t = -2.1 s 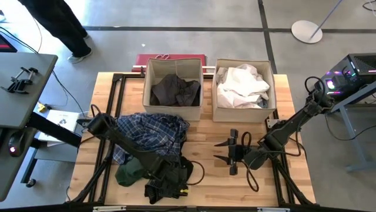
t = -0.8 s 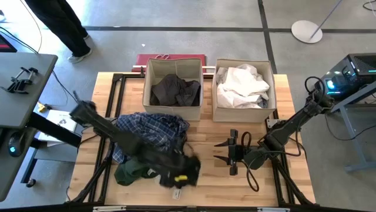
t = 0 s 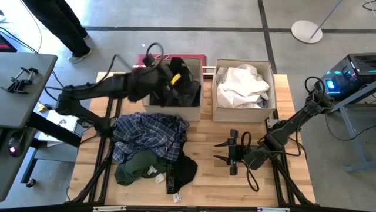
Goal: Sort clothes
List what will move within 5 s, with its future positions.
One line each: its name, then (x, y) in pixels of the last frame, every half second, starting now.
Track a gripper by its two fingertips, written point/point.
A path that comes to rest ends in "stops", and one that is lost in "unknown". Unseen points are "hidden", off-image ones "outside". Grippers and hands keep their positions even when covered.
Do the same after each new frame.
black garment with white tag: (181, 168) (181, 168) (181, 168) (181, 168) (181, 168) (180, 149) (177, 105) (177, 99) (176, 93) (175, 89) (175, 88)
robot's left gripper: (174, 65)/(175, 67) (169, 65)/(174, 70) (176, 129)/(176, 136) (191, 172)/(190, 179) (187, 161)/(186, 170) (190, 158)/(190, 159) (177, 92)/(177, 93) (171, 72)/(174, 75) (169, 72)/(174, 76) (170, 91)/(172, 93) (176, 84)/(177, 88)

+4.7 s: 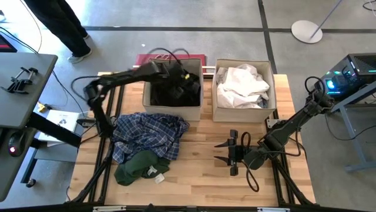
dark green garment: (140, 167) (140, 167) (140, 167) (140, 167) (142, 168) (157, 155) (166, 128) (167, 117) (170, 149) (170, 163) (168, 163)
blue plaid shirt: (150, 137) (150, 137) (150, 137) (150, 137) (151, 137) (159, 138) (167, 141) (171, 147) (171, 153) stops
robot's left gripper: (171, 85)/(174, 87) (175, 104)/(176, 108) (157, 156)/(157, 160) (136, 153)/(141, 158) (143, 157)/(148, 162) (156, 152)/(156, 152) (148, 112)/(148, 112) (156, 97)/(156, 97) (166, 136)/(166, 136) (160, 156)/(161, 159) (161, 148)/(164, 159)

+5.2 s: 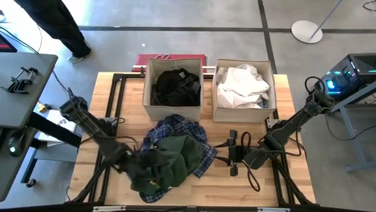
dark green garment: (167, 164) (165, 164) (168, 135) (171, 111) (171, 104) (171, 97) (172, 94) (173, 93) (174, 92) (174, 91) (174, 89)
robot's left gripper: (168, 150)/(170, 161) (171, 164)/(171, 166) (173, 120)/(173, 121) (153, 39)/(153, 39) (166, 42)/(166, 42) (171, 80)/(171, 80) (175, 69)/(176, 70) (178, 84)/(181, 88) (176, 68)/(179, 71) (174, 95)/(175, 96) (174, 90)/(174, 90)

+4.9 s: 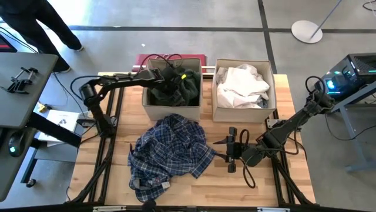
blue plaid shirt: (169, 155) (169, 155) (168, 156) (168, 156) (168, 156) (168, 156) (170, 157) (173, 160) (172, 160) (172, 115) (167, 76)
robot's left gripper: (173, 91)/(174, 91) (183, 76)/(183, 76) (185, 87)/(185, 87) (189, 78)/(189, 78) (175, 104)/(176, 107) (160, 141)/(160, 143) (167, 141)/(171, 149) (170, 147)/(173, 157) (173, 152)/(173, 152) (171, 108)/(171, 108) (160, 40)/(160, 41)

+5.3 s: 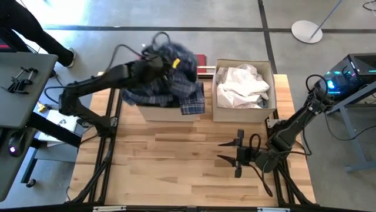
blue plaid shirt: (166, 81) (167, 82) (168, 84) (171, 83) (175, 82) (175, 82) (175, 82) (173, 84) (171, 84) stops
robot's left gripper: (169, 60)/(170, 60) (171, 94)/(171, 94) (171, 85)/(175, 90) (152, 89)/(155, 93) (165, 94)/(166, 95) (165, 79)/(167, 80) (183, 63)/(183, 63) (185, 85)/(185, 85) (185, 71)/(187, 73) (189, 51)/(196, 56) (196, 60)/(200, 64)

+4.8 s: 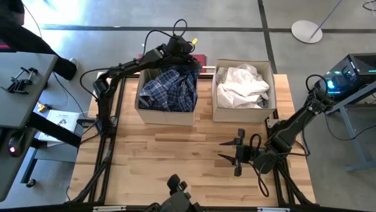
robot's left gripper: (193, 57)/(200, 63) (195, 64)/(195, 65) (181, 74)/(181, 74) (178, 84)/(178, 84) (178, 73)/(181, 75) (162, 96)/(165, 99) (164, 95)/(165, 96) (185, 93)/(186, 94) (194, 95)/(195, 96) (180, 94)/(181, 94) (181, 89)/(183, 91)

